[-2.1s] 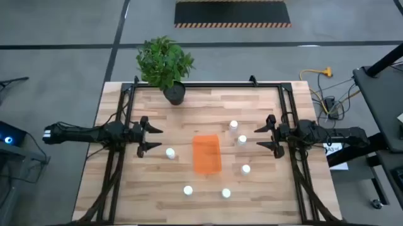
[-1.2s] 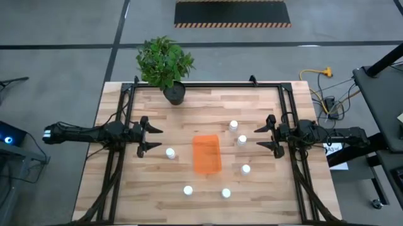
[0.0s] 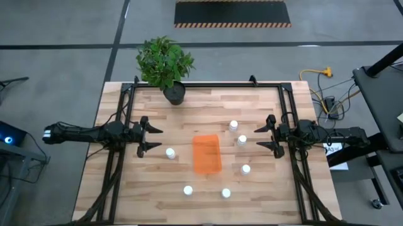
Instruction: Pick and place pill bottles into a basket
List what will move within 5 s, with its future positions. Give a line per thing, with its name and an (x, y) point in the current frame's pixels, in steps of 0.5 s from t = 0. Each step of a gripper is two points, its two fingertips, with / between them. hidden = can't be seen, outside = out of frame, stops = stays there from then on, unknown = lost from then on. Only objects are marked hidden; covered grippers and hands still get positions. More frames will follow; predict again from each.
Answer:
robot's right gripper: (256, 143)/(253, 132) (256, 143)/(253, 132) (256, 143)/(253, 132) (256, 142)/(253, 133) (263, 133)/(258, 127) (286, 108)/(279, 103) (330, 87)/(324, 79) (335, 61)/(335, 50) (332, 37)/(328, 27) (239, 97)/(238, 86) (246, 131)/(240, 120)

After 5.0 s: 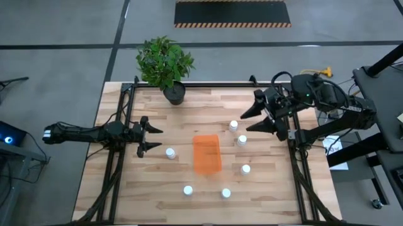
robot's right gripper: (246, 131)/(240, 120) (252, 139)/(248, 128) (255, 149)/(249, 138) (251, 159)/(245, 148) (247, 174)/(243, 163) (249, 173)/(246, 162) (248, 174)/(244, 164) (245, 175)/(241, 165) (246, 175)/(242, 165) stops

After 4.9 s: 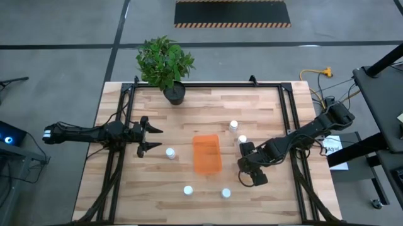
robot's right gripper: (247, 173)/(244, 164) (245, 172)/(243, 166) (240, 171)/(239, 166) (230, 166)/(228, 160) (219, 169)/(218, 163) (215, 167)/(214, 161) (215, 165)/(214, 159) (215, 167)/(214, 161) stops

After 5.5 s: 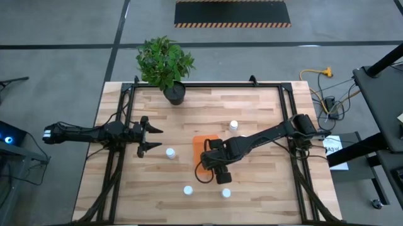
robot's right gripper: (214, 168)/(213, 162) (215, 169)/(213, 162) (215, 170)/(213, 162) (215, 171)/(213, 161) (218, 168)/(216, 159) (220, 165)/(218, 155) (225, 177)/(223, 166) (223, 190)/(222, 179) (232, 195)/(229, 184) (232, 198)/(229, 187) (230, 199)/(227, 189)

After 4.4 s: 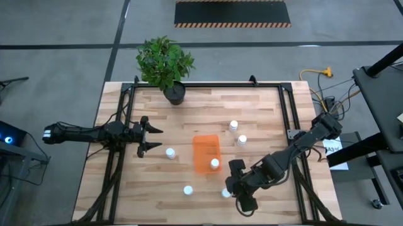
robot's right gripper: (232, 196)/(230, 185) (231, 199)/(228, 188) (230, 199)/(226, 185) (230, 199)/(224, 185) (229, 199)/(223, 186) (228, 199)/(223, 186) (223, 203)/(219, 190) (227, 199)/(223, 189) stops

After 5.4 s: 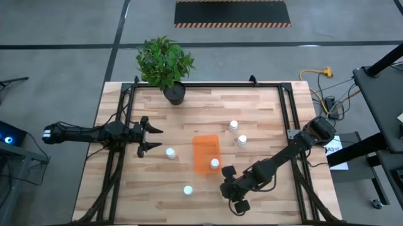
white pill bottle: (226, 195) (222, 177) hidden (233, 159) (238, 154) (243, 149) stops
robot's right gripper: (225, 196)/(223, 191) (222, 192)/(222, 191) (224, 190)/(225, 184) (226, 189)/(231, 178) (233, 184)/(240, 174) (243, 175)/(250, 166) (253, 162)/(258, 154) (258, 159)/(260, 150) (259, 159)/(259, 149) (256, 156)/(255, 147) (255, 159)/(253, 150)

